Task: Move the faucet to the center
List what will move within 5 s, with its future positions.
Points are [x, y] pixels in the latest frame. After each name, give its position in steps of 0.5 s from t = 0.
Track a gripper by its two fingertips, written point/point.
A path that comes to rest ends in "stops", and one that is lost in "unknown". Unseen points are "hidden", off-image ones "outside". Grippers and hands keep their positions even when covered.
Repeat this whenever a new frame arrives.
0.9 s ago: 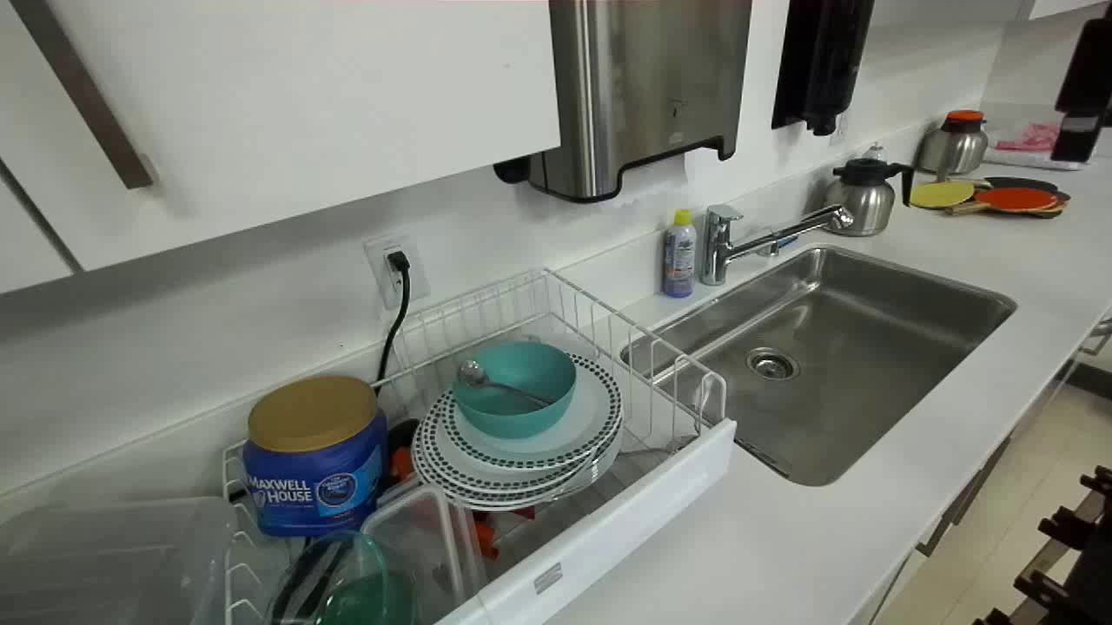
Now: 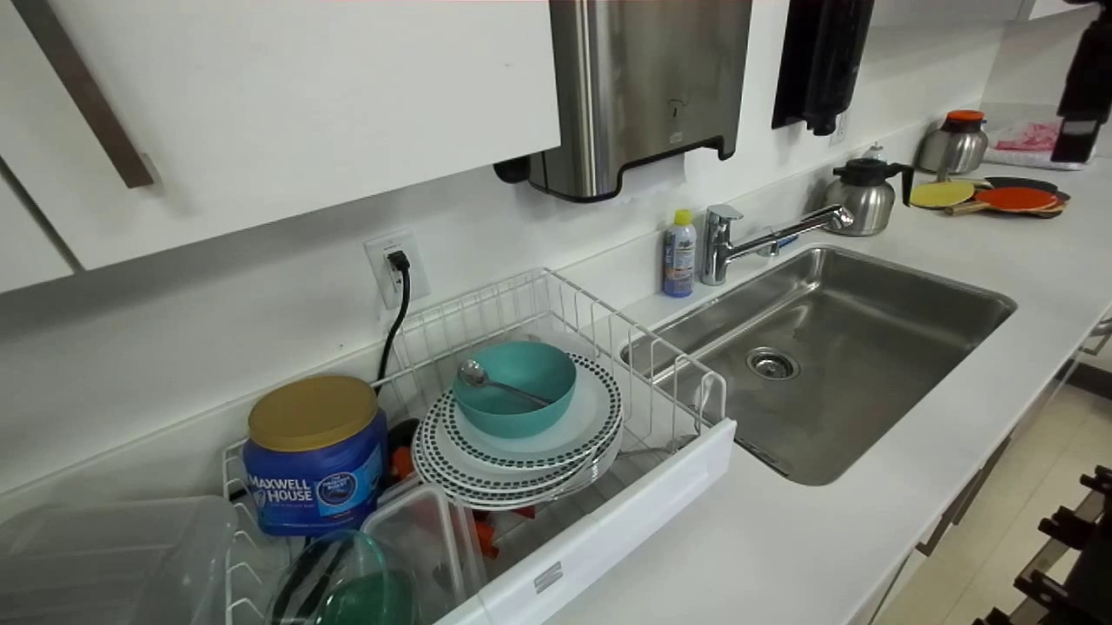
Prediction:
gripper: [1079, 124]/[1062, 159] [977, 127]/[991, 159] [930, 132]/[947, 160] [910, 132]/[920, 162] [861, 156]/[870, 185] [836, 171]/[846, 197] [838, 171]/[846, 196] [835, 184]/[850, 204] [817, 192]/[832, 213] [813, 203]/[826, 224] [816, 208]/[825, 228]

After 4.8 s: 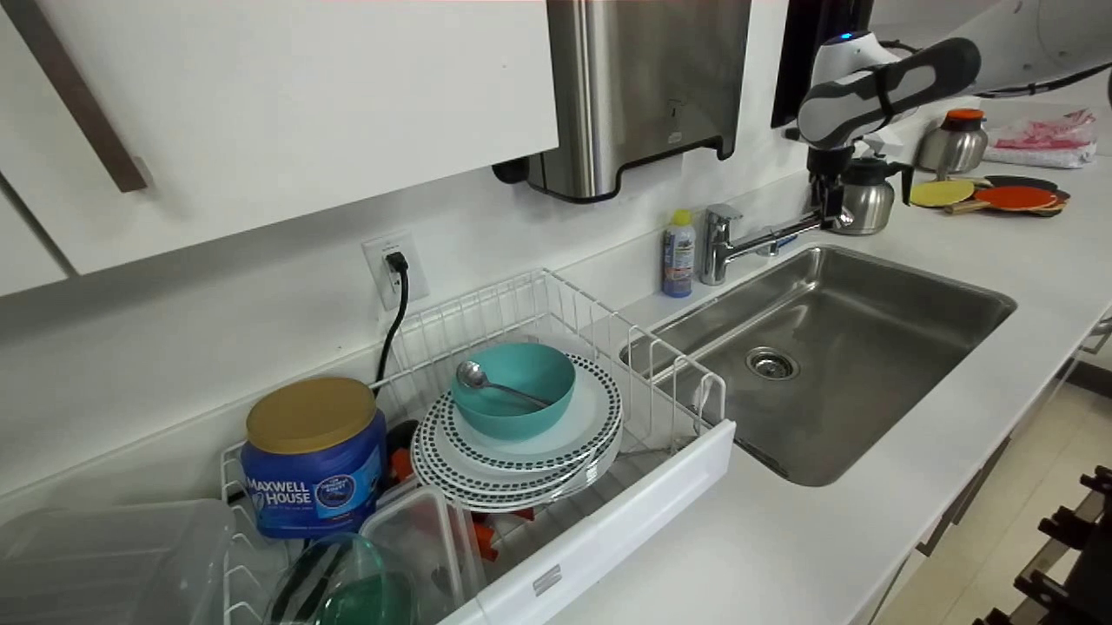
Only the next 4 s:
gripper: [816, 204]/[826, 226] [817, 214]/[822, 226] [819, 217]/[823, 227] [822, 224]/[822, 233] [819, 231]/[817, 241] [815, 236]/[811, 245] [808, 242]/[801, 251] [795, 246]/[785, 256] [777, 221]/[759, 235]

